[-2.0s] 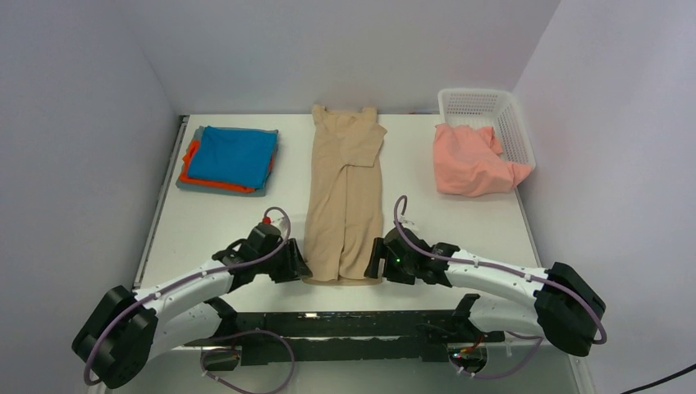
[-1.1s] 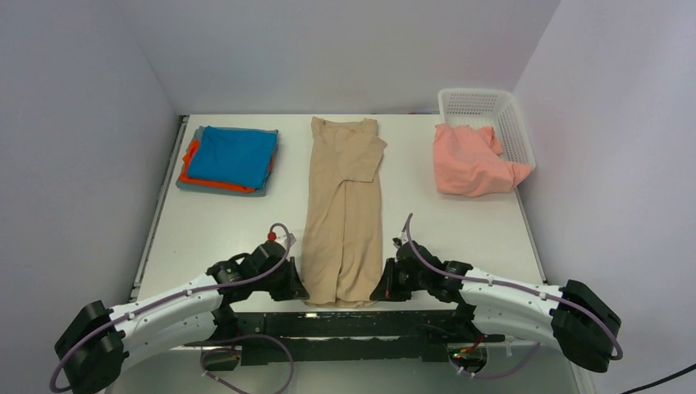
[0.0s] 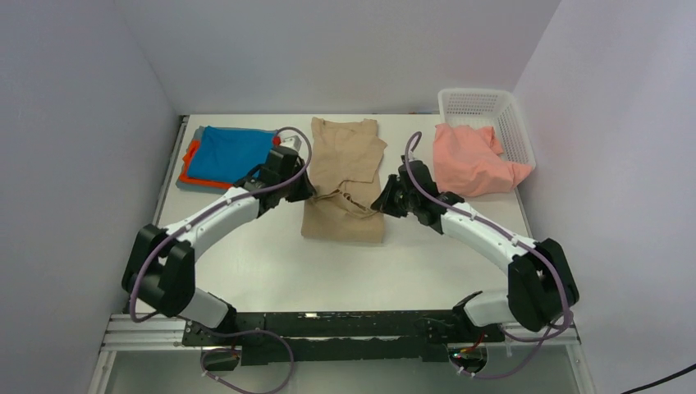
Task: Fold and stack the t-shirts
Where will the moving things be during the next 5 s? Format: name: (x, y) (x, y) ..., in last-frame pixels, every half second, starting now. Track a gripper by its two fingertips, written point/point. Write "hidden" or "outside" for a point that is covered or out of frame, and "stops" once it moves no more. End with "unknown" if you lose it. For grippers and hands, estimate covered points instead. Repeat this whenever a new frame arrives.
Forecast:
tan t-shirt: (345, 183) (344, 179) (344, 174) (344, 174) (343, 172) (341, 168) (340, 171) (335, 182) (332, 189) stops
robot's left gripper: (314, 191)/(314, 191) (312, 177)/(312, 177) (308, 179)/(314, 178) (289, 181)/(315, 175) (289, 223)/(314, 215) (304, 216)/(314, 213) (314, 216)/(314, 216) (303, 232)/(306, 232) (278, 252)/(304, 248) (289, 248)/(301, 243) (301, 241)/(301, 241)
robot's right gripper: (373, 206)/(374, 206) (377, 190)/(378, 190) (370, 183)/(378, 187) (361, 179)/(386, 187) (346, 184)/(370, 189) (344, 173)/(368, 179) (336, 166)/(359, 172) (343, 177)/(367, 182) (367, 213)/(391, 215) (354, 238)/(374, 243) (362, 237)/(372, 240)

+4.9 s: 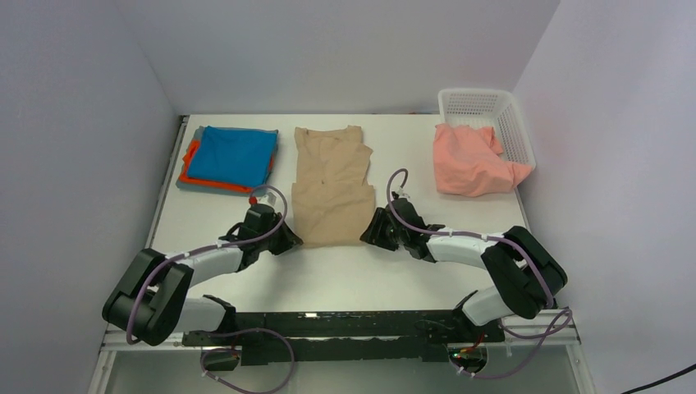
tan t-shirt: (332, 188) (331, 188) (332, 214) (337, 239) (339, 233) (340, 222) (341, 218) (340, 207) (340, 206) stops
robot's left gripper: (301, 241)/(301, 241) (299, 241)/(299, 241) (288, 257)/(288, 257) (286, 260)/(286, 260) (298, 227)/(298, 227) (295, 200)/(295, 200) (297, 185)/(297, 185) (300, 173)/(302, 171) (288, 164)/(309, 155) (309, 186)/(329, 177) (306, 181)/(326, 172)
robot's right gripper: (361, 237)/(372, 241) (367, 237)/(367, 237) (367, 264)/(368, 264) (373, 273)/(373, 273) (378, 235)/(378, 235) (376, 206)/(376, 207) (374, 193)/(374, 193) (369, 180)/(370, 182) (365, 159)/(385, 171) (348, 165)/(367, 176) (350, 162)/(368, 174)

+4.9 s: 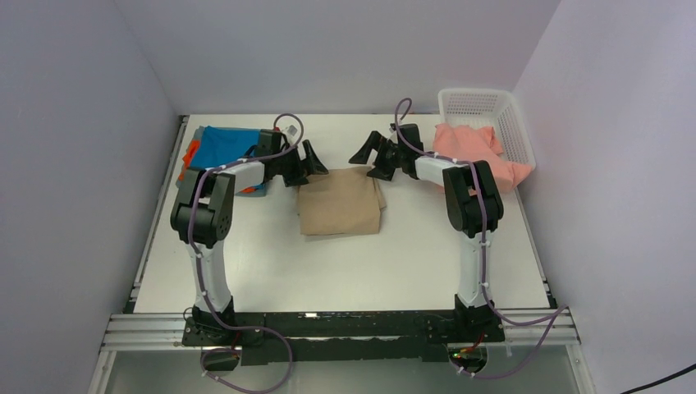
tan t-shirt: (339, 201) (340, 202) (341, 204) (342, 206) (342, 207) (346, 206) (342, 199) (311, 185) (265, 157) (243, 146) (243, 148)
robot's left gripper: (308, 181)/(327, 172) (310, 163)/(333, 161) (318, 222)/(338, 218) (305, 214)/(328, 212) (286, 210)/(312, 204) (308, 209)/(328, 204) (323, 201)/(323, 200) (288, 165)/(288, 165) (249, 137)/(249, 137) (218, 116)/(218, 116) (230, 123)/(230, 123)
robot's right gripper: (350, 162)/(367, 175) (349, 166)/(368, 175) (351, 216)/(367, 227) (365, 211)/(384, 217) (409, 196)/(436, 203) (420, 206)/(450, 214) (423, 207)/(453, 215) stops

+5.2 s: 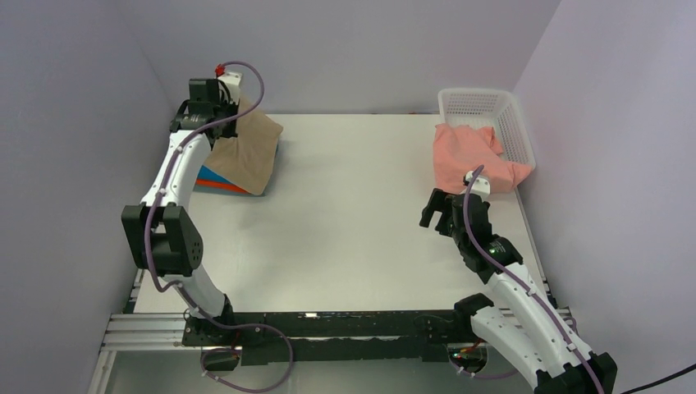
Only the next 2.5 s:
tan t-shirt: (242, 149) (234, 152) (230, 153) stops
robot's left gripper: (230, 126)/(231, 127) (212, 136)/(213, 136) (181, 130)/(212, 128) (194, 120)/(223, 114) (210, 150)/(235, 143) (213, 148)/(242, 139)

